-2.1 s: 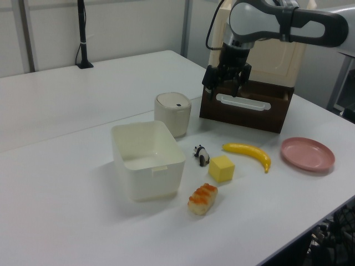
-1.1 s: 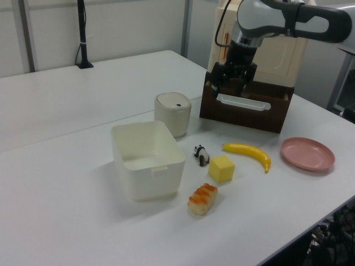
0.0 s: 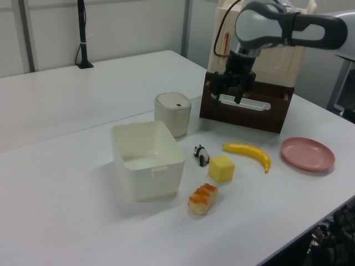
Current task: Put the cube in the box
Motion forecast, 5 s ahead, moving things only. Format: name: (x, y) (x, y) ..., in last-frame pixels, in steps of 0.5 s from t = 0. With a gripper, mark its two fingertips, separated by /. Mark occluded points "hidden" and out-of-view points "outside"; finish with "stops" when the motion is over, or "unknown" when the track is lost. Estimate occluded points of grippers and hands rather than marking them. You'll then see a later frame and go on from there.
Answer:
yellow cube: (221, 168) (221, 168) (221, 168) (221, 168) (221, 168) (222, 167) (222, 156) (222, 134) (206, 120) (182, 121) (163, 132)
gripper: (236, 102)/(215, 105) (241, 121)/(221, 126) (242, 140)/(223, 148) (234, 150)/(215, 159) (230, 158)/(212, 167) (226, 164)/(215, 170) (226, 152)/(215, 157) (228, 130)/(216, 134) (211, 116)/(198, 120) (187, 117)/(174, 120) (173, 121)/(155, 127)

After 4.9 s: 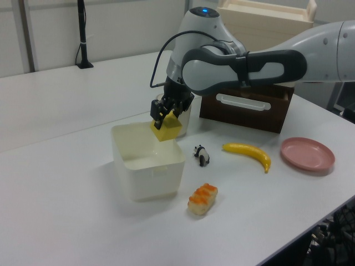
yellow cube: (166, 127) (151, 154) stops
gripper: (172, 122)/(157, 127) (175, 118)/(153, 125) (194, 118)/(170, 125) (225, 104)/(200, 109) (243, 97)/(218, 101) (248, 97)/(222, 101) stops

